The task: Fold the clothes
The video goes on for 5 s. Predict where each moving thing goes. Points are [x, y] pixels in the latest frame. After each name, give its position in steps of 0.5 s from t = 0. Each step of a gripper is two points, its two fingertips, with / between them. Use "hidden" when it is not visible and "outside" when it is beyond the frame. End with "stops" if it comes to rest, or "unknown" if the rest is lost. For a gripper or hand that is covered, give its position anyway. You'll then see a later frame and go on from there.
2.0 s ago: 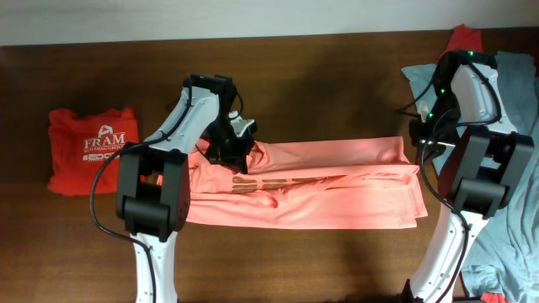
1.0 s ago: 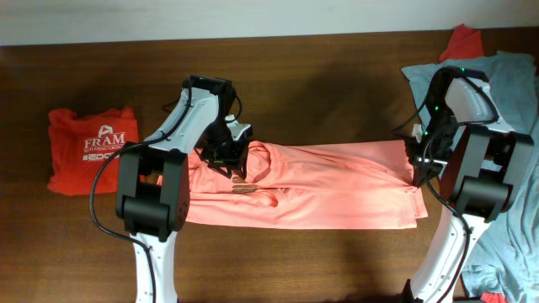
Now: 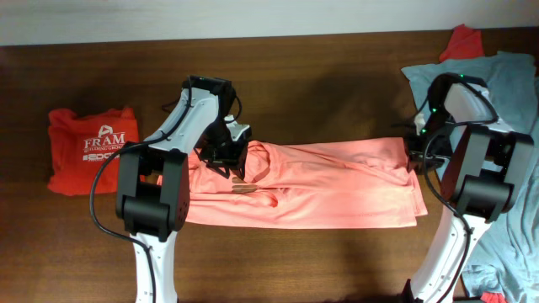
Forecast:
salmon pink T-shirt: [291, 186] [288, 184] [286, 183] [285, 183] [283, 183] [282, 183] [282, 183] [282, 183] [279, 183] [270, 183] [280, 183]
robot's left gripper: [230, 177]/[243, 178] [205, 163]/[219, 165] [152, 182]/[173, 178] [171, 192]/[172, 192] [158, 183]/[158, 183] [149, 192]/[166, 186] [150, 209]/[170, 201] [152, 192]/[174, 184] [167, 199]/[167, 199] [136, 173]/[136, 173] [208, 147]/[208, 147]
robot's right gripper: [407, 171]/[418, 172] [409, 143]/[428, 146] [421, 131]/[446, 135] stops

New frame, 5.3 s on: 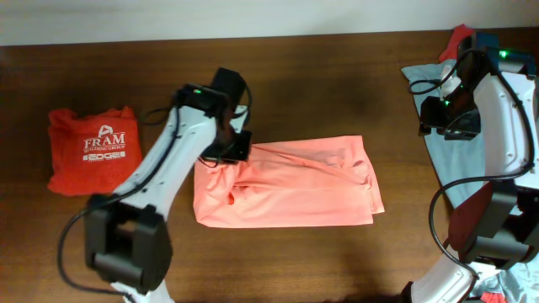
robot's left gripper: [237, 160]/[237, 160] [261, 159]/[265, 160] [245, 157]/[254, 158] [233, 178]/[236, 178] [265, 198]/[267, 199] [250, 148]/[254, 148] [244, 152]/[249, 153] [245, 153]/[252, 155] [236, 162]/[241, 163] [276, 195]/[279, 196] [265, 156]/[273, 158]
robot's right gripper: [419, 134]/[444, 137] [419, 134]/[444, 137] [419, 134]/[444, 137] [419, 135]/[444, 139] [419, 135]/[444, 139] [419, 135]/[444, 139] [419, 135]/[444, 139] [419, 137]/[444, 141] [419, 137]/[444, 141] [419, 137]/[444, 141] [388, 153]/[416, 157]

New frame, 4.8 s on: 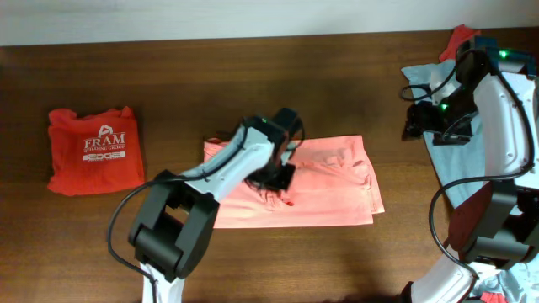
salmon pink T-shirt: [287, 183] [287, 183] [288, 184] [298, 183] [323, 180] [297, 182] [288, 182] [279, 183] stops
robot's left gripper: [271, 190]/[276, 192] [245, 148]/[255, 150] [236, 149]/[247, 150] [208, 146]/[218, 147] [178, 143]/[190, 141] [163, 143]/[180, 141] [161, 144]/[181, 142] [161, 144]/[181, 142] [174, 147]/[194, 145] [227, 169]/[248, 169] [247, 172]/[261, 173]
robot's right gripper: [402, 139]/[431, 143] [370, 178]/[395, 183] [348, 181]/[371, 183] [369, 186]/[369, 186] [385, 158]/[386, 158] [301, 161]/[302, 161] [272, 169]/[274, 169] [229, 206]/[249, 188] [285, 180]/[308, 167] [336, 161]/[359, 157] [338, 161]/[360, 157]

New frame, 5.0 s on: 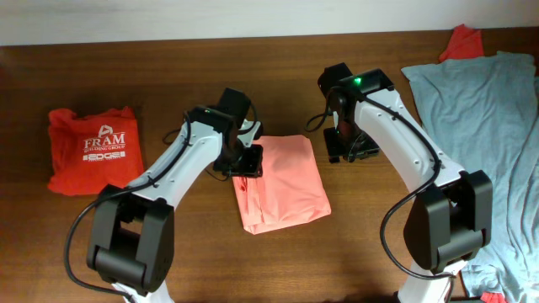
salmon pink T-shirt: [279, 183] [277, 185] [261, 190] [257, 191] [257, 191] [241, 183] [215, 170] [189, 157] [147, 150] [104, 143] [85, 138]
red T-shirt with white logo: [95, 151] [95, 151] [95, 151] [95, 151] [95, 151] [95, 151] [95, 151] [95, 151] [86, 154] [76, 157] [69, 159]
robot's left gripper: [247, 172]/[261, 173] [252, 184]/[252, 184] [216, 193]/[234, 195] [206, 193]/[222, 195] [209, 136]/[235, 144] [226, 173]/[236, 175] [230, 184]/[231, 184] [158, 146]/[159, 146] [97, 133]/[99, 133] [63, 138]/[65, 137] [50, 138]/[51, 137]

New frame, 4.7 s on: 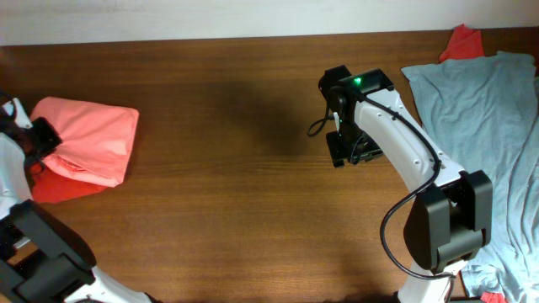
salmon pink T-shirt: [88, 140] [83, 137] [61, 135] [67, 138] [67, 146] stops
robot's left gripper: [48, 143]/[49, 142] [49, 131]/[50, 130] [28, 129]/[30, 128] [19, 136]/[35, 125] [16, 138]/[36, 125] [39, 135]/[46, 130] [45, 151]/[47, 149] [32, 164]/[37, 159] [14, 182]/[25, 168] [11, 175]/[22, 160] [68, 96]/[101, 85]
robot's right gripper: [343, 165]/[366, 160] [343, 165]/[366, 160] [343, 165]/[366, 160] [343, 165]/[366, 160] [343, 165]/[366, 160] [343, 165]/[366, 160] [343, 165]/[365, 160] [343, 165]/[365, 160] [342, 163]/[364, 158] [333, 159]/[357, 154] [320, 121]/[353, 119]

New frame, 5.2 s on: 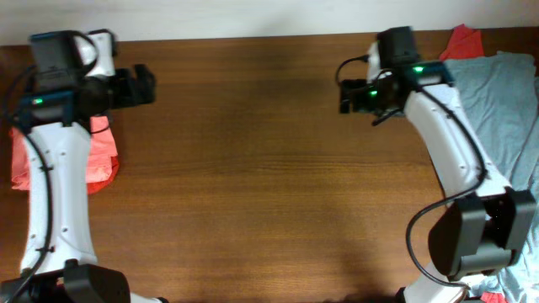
robot's left gripper: [114, 86]/[157, 80] [136, 114]/[178, 110] [125, 164]/[175, 166] [129, 216]/[180, 218] [133, 229]/[182, 231] [133, 229]/[183, 231] [133, 229]/[183, 231] [133, 229]/[183, 231] [133, 229]/[183, 231] [133, 229]/[183, 231] [133, 222]/[182, 224]
robot's right gripper: [342, 102]/[381, 105] [365, 132]/[405, 135] [372, 187]/[419, 181] [394, 232]/[444, 226] [394, 234]/[443, 229] [406, 226]/[456, 227] [400, 194]/[448, 197] [390, 179]/[433, 182] stops

